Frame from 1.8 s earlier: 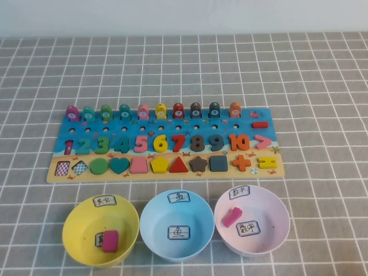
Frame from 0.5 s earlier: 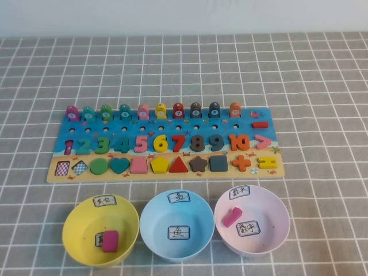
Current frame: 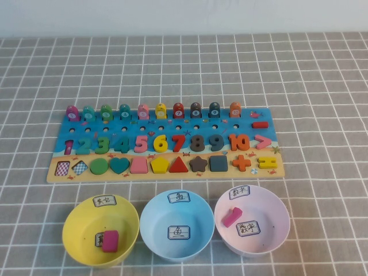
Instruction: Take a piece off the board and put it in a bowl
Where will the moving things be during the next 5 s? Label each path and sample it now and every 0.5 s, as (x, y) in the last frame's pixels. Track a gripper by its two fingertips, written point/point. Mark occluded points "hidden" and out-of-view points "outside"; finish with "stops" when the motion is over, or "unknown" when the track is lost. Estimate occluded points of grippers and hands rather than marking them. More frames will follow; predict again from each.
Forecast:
robot's right gripper: outside outside (299, 155)/(299, 155) (275, 143)/(275, 143) (274, 150)/(275, 148) (273, 155)/(274, 139) (274, 158)/(274, 142) (271, 166)/(270, 151) (272, 170)/(271, 154) (272, 169)/(271, 157) (271, 167)/(271, 158)

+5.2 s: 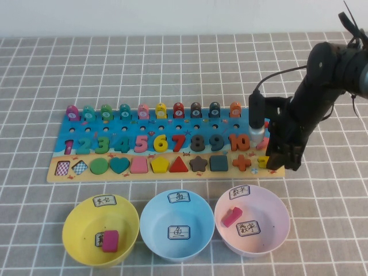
yellow equals-sign piece: (267, 163) (263, 136) (262, 143) (261, 153) stops
wooden number and shape puzzle board: (166, 144) (164, 126) (164, 128) (164, 132) stops
robot's right gripper: (271, 165)/(271, 156) (267, 135)/(267, 126) (266, 145)/(266, 137) (265, 155)/(265, 147) (265, 156)/(265, 148) (264, 159)/(265, 146) (262, 159)/(263, 147) stops

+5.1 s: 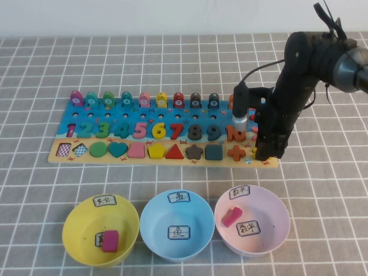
yellow equals-sign piece: (262, 153) (265, 152) (267, 152) (269, 151) (270, 151) (270, 151) (270, 151) (270, 151) (270, 151) (271, 151) (272, 144)
wooden number and shape puzzle board: (164, 132) (167, 131) (169, 130) (172, 129) stops
robot's right gripper: (261, 157)/(262, 149) (263, 156)/(263, 148) (264, 155)/(264, 148) (268, 154)/(268, 146) (268, 154)/(268, 145) (268, 157)/(268, 142) (268, 156)/(269, 142) (268, 156)/(268, 143) (269, 156)/(269, 147) (269, 155)/(270, 146) (271, 151)/(272, 142)

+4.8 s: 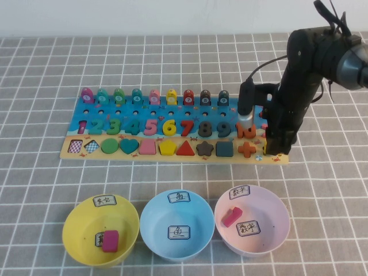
yellow equals-sign piece: (272, 150) (272, 137) (261, 132) (206, 158) (164, 190) (141, 208) (125, 216) (114, 224) (115, 226) (117, 225) (117, 224)
robot's right gripper: (271, 151)/(272, 143) (272, 149)/(272, 140) (263, 127)/(267, 119) (204, 145)/(212, 138) (146, 196)/(156, 190) (133, 198)/(145, 192) (107, 215)/(119, 208) (105, 224)/(116, 217) (104, 223)/(115, 217) (101, 223)/(115, 215) (105, 225)/(117, 218)

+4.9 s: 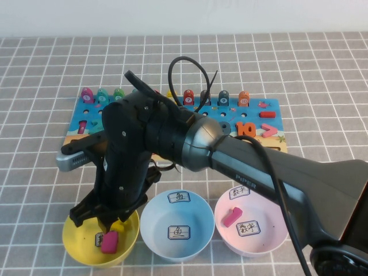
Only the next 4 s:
robot's right gripper: (103, 225)/(118, 217) (107, 212)/(107, 212) (175, 205)/(176, 205) (237, 198)/(237, 198) (332, 173)/(333, 173) outside outside outside outside

